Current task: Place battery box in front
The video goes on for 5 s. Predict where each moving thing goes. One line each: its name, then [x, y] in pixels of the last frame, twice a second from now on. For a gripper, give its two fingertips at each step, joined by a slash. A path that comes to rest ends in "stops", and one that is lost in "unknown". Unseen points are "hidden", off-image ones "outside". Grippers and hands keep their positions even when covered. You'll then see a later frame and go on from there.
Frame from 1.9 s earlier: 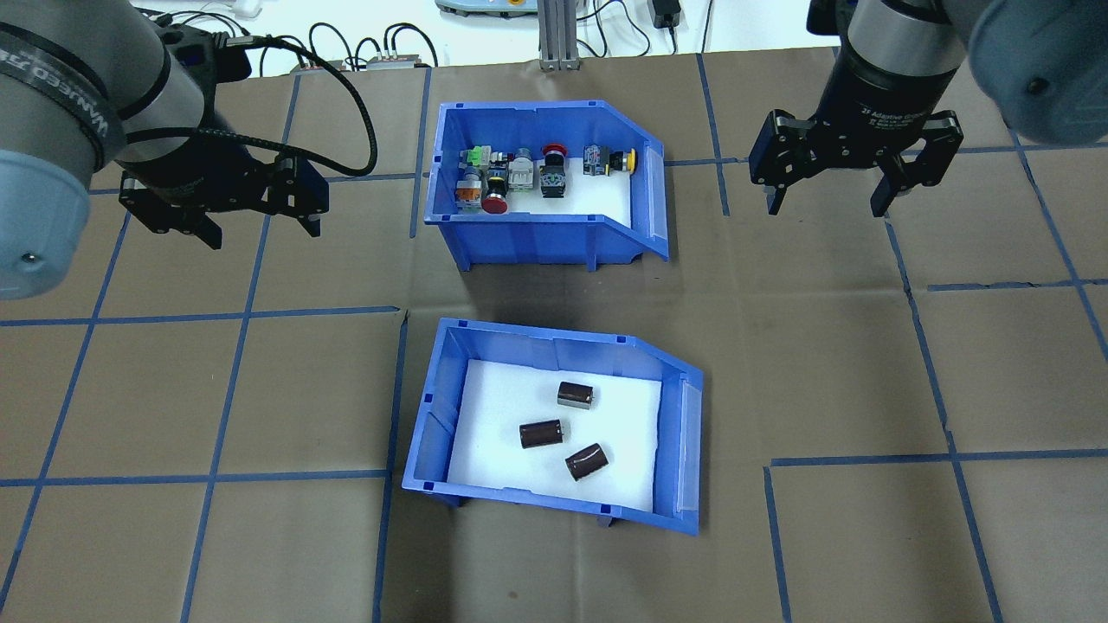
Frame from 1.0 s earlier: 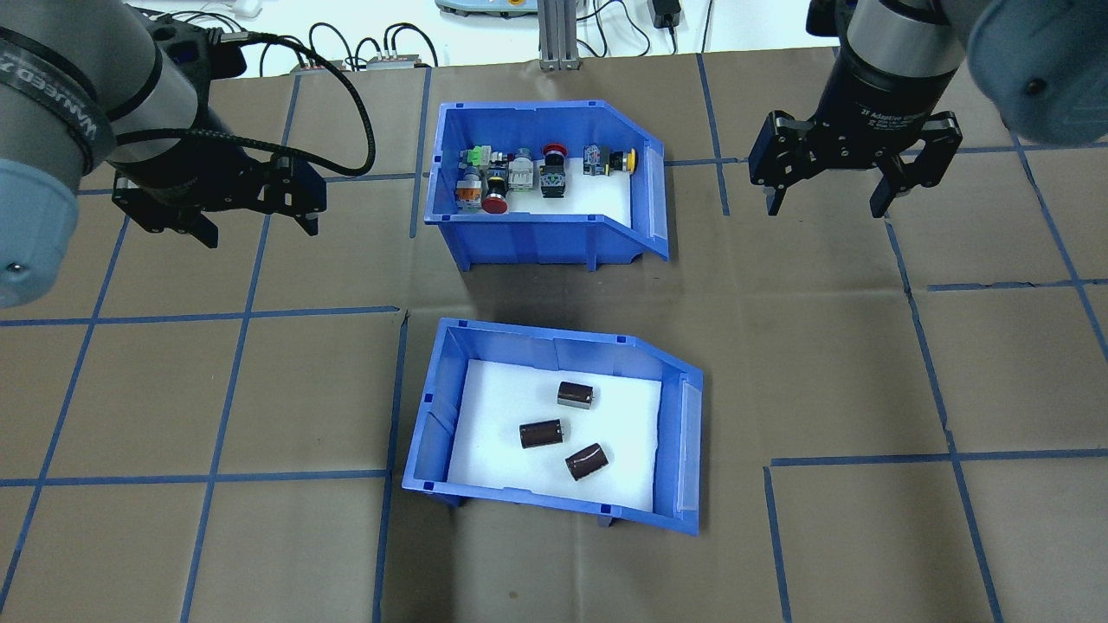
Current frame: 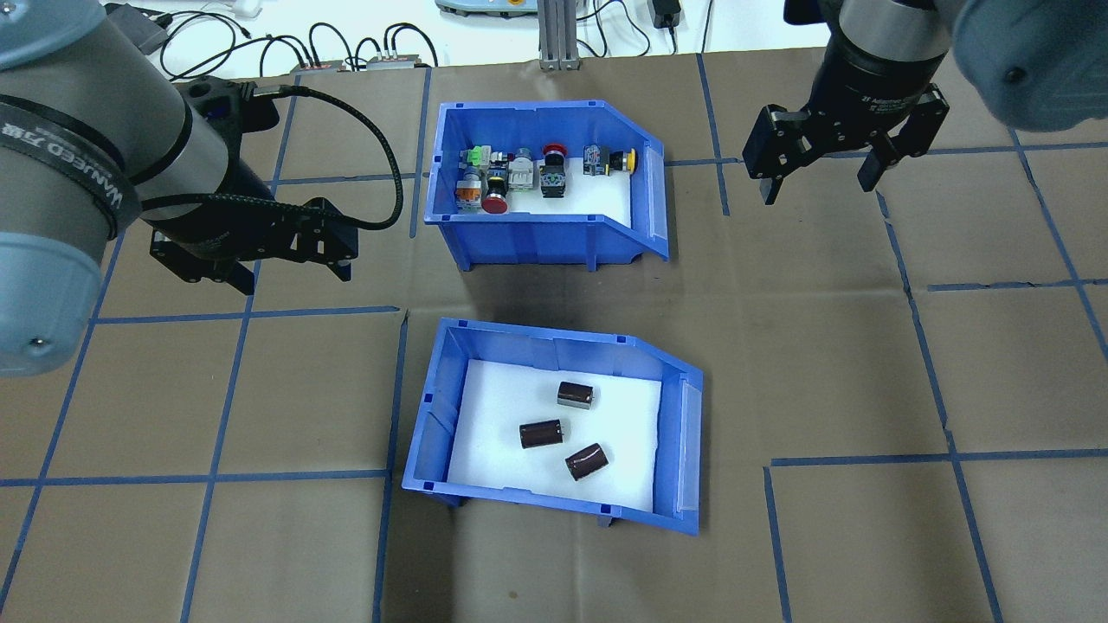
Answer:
blue bin with black batteries: [556, 424] [556, 424] [556, 424] [556, 424] [556, 424] [556, 424] [556, 424] [556, 424] [557, 421] [550, 401] [496, 336]
blue bin with colored push buttons: [547, 185] [547, 185] [547, 185] [547, 185] [547, 185] [547, 185] [547, 185] [547, 184] [556, 169] [607, 140] [738, 115]
robot's left gripper: [255, 285]/[343, 274] [320, 318]/[409, 315] [377, 388]/[459, 351] [423, 493]/[475, 417] [457, 536]/[493, 454] [468, 541]/[496, 460] [484, 548]/[508, 470] [521, 517]/[523, 510] [530, 493]/[530, 493] [521, 460]/[521, 460] [448, 380]/[448, 380]
robot's right gripper: [769, 195]/[860, 183] [741, 173]/[811, 139] [646, 172]/[681, 119] [551, 184]/[565, 125] [516, 210]/[517, 155] [528, 240]/[525, 188] [523, 249]/[524, 221] [520, 235]/[521, 231] [533, 204]/[533, 201] [626, 153]/[626, 150] [787, 146]/[787, 143]

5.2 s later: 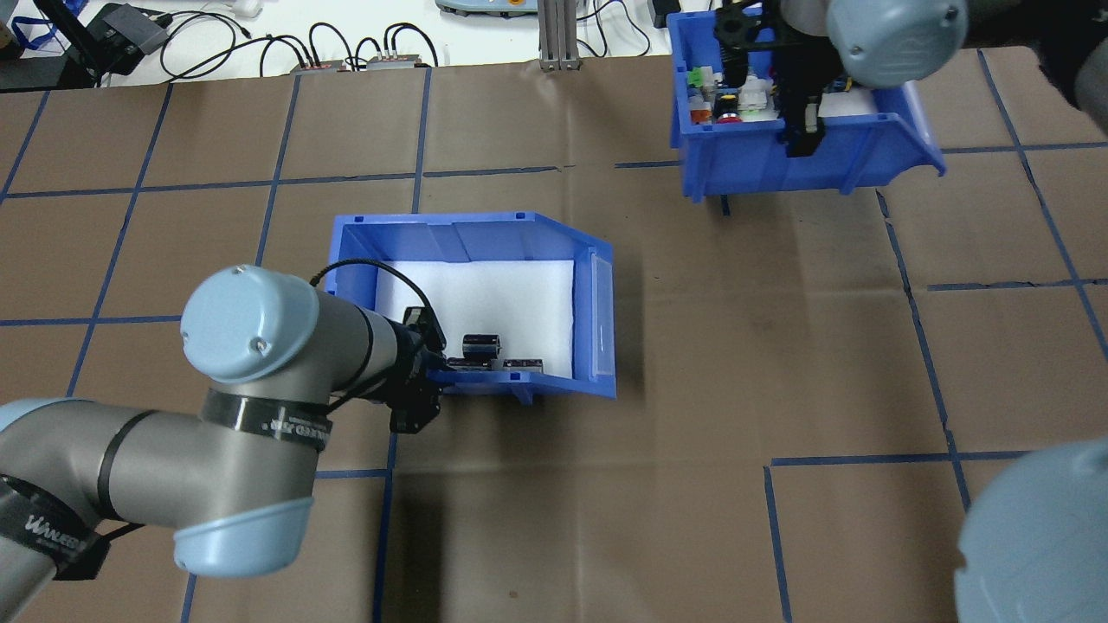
blue bin with black batteries: [471, 306] [491, 207] [555, 182] [567, 181] [566, 183] [556, 188] stops
blue bin with colored push buttons: [798, 104] [894, 170] [897, 238] [882, 296] [870, 337] [825, 350] [760, 366] [683, 376] [653, 385] [632, 394] [630, 395]
robot's left gripper: [426, 336]/[426, 336] [458, 263]/[458, 263] [531, 239]/[531, 239] [549, 234]/[549, 234] [552, 252]/[551, 221] [526, 258]/[527, 198] [480, 225]/[513, 165] [348, 200]/[417, 158] [278, 189]/[363, 184] [278, 208]/[361, 215] [266, 224]/[351, 232]
robot's right gripper: [844, 159]/[843, 156] [914, 214]/[912, 211] [915, 293]/[913, 289] [910, 359]/[908, 355] [898, 407]/[896, 402] [853, 423]/[852, 418] [773, 446]/[772, 441] [672, 455]/[671, 450] [611, 481]/[610, 447] [612, 504]/[609, 424] [646, 485]/[648, 401]

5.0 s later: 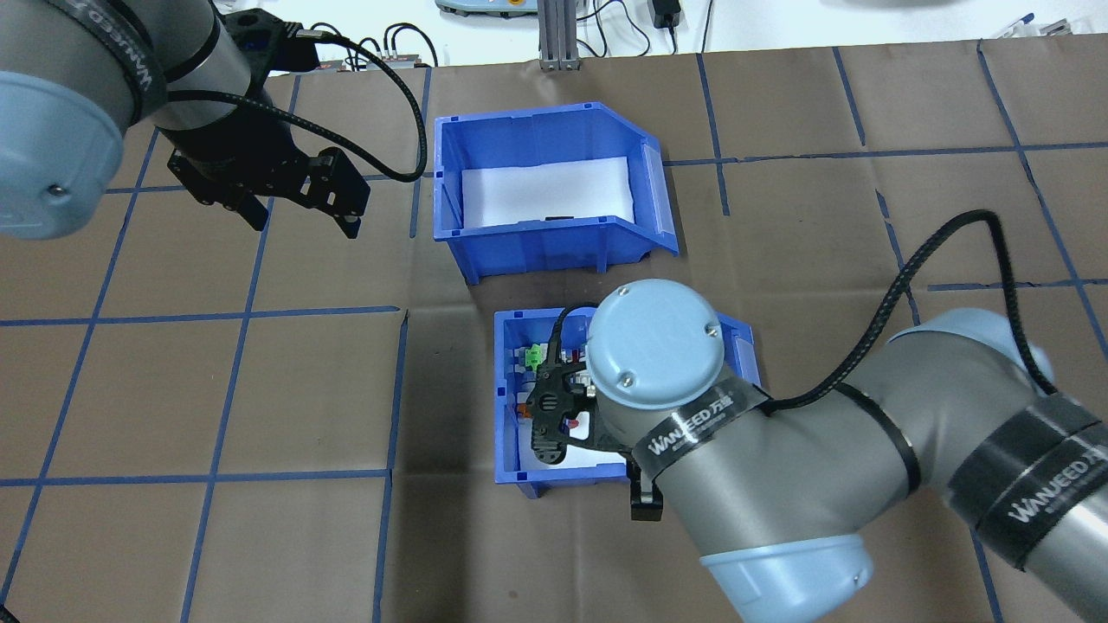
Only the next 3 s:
robot's right gripper: [641, 489]/[641, 405] [695, 414]/[712, 336] [759, 321]/[815, 264] [760, 221]/[845, 198] [758, 190]/[848, 187] [761, 192]/[851, 196] [780, 190]/[870, 196]

